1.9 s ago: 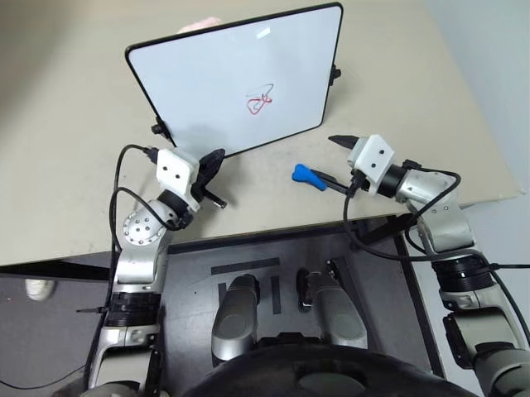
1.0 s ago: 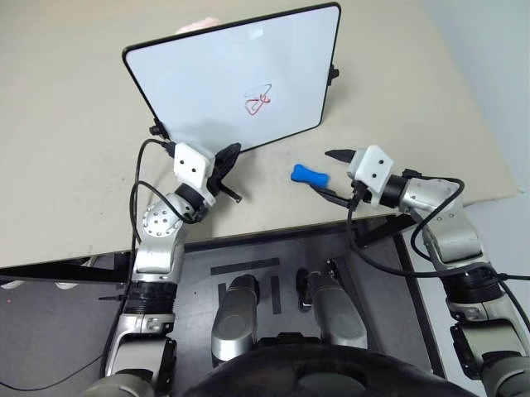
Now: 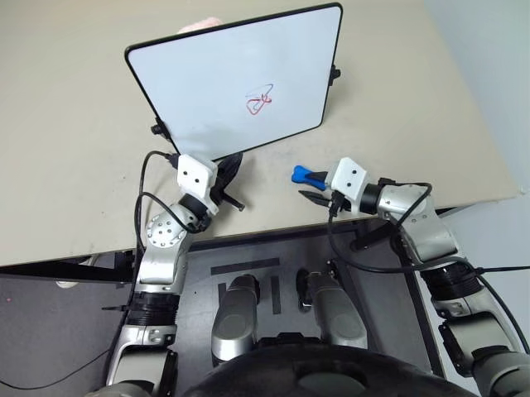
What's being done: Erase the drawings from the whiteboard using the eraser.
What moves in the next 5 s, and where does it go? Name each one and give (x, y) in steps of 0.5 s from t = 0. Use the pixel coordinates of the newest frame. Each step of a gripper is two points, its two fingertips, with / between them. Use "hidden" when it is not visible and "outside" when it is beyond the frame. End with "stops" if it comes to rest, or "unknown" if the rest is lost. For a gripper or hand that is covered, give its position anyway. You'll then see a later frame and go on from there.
blue bone-shaped eraser: (311, 176) (306, 162) (290, 114) (270, 102) (265, 104) (264, 99) (264, 98) (264, 100) (264, 102) (263, 103) (261, 96)
right gripper: (305, 175)/(298, 191) (302, 162)/(300, 169) (287, 116)/(285, 120) (263, 115)/(261, 118) (256, 130)/(255, 133) (257, 131)/(255, 138) (266, 107)/(258, 131) (270, 109)/(263, 132) (272, 92)/(264, 116) (267, 88)/(259, 112) (263, 84)/(260, 103)

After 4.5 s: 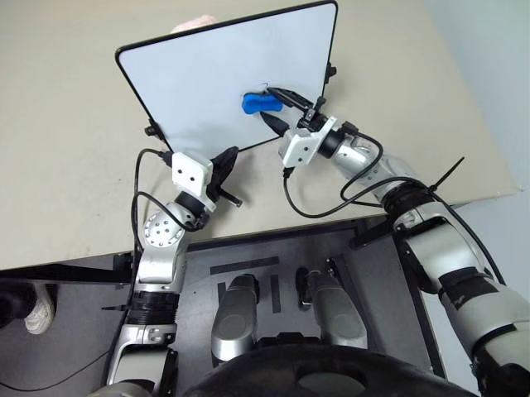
blue bone-shaped eraser: (263, 103) (261, 96) (259, 89) (253, 111) (258, 62) (243, 114) (251, 76) (245, 93) (239, 111) (240, 112) (239, 98)
right gripper: (267, 88)/(259, 112) (263, 84)/(260, 103) (259, 79)/(261, 94) (250, 103)/(253, 115) (258, 50)/(263, 67) (241, 105)/(245, 118) (252, 66)/(255, 82) (247, 84)/(249, 98) (239, 102)/(242, 115) (239, 102)/(242, 116) (239, 89)/(243, 104)

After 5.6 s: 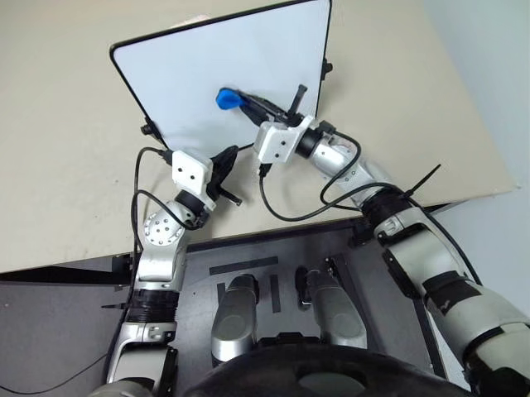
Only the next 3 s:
blue bone-shaped eraser: (235, 100) (223, 103) (231, 105) (239, 107) (278, 147) (314, 163) (309, 159)
left gripper: (237, 146)/(238, 149) (237, 146)/(238, 149) (237, 146)/(238, 149) (237, 146)/(238, 149) (233, 146)/(235, 150) (227, 144)/(230, 148) (226, 140)/(229, 143)
right gripper: (236, 92)/(238, 105) (224, 94)/(228, 108) (232, 97)/(235, 110) (240, 99)/(242, 112) (278, 141)/(278, 151) (321, 153)/(315, 171) (323, 140)/(313, 171)

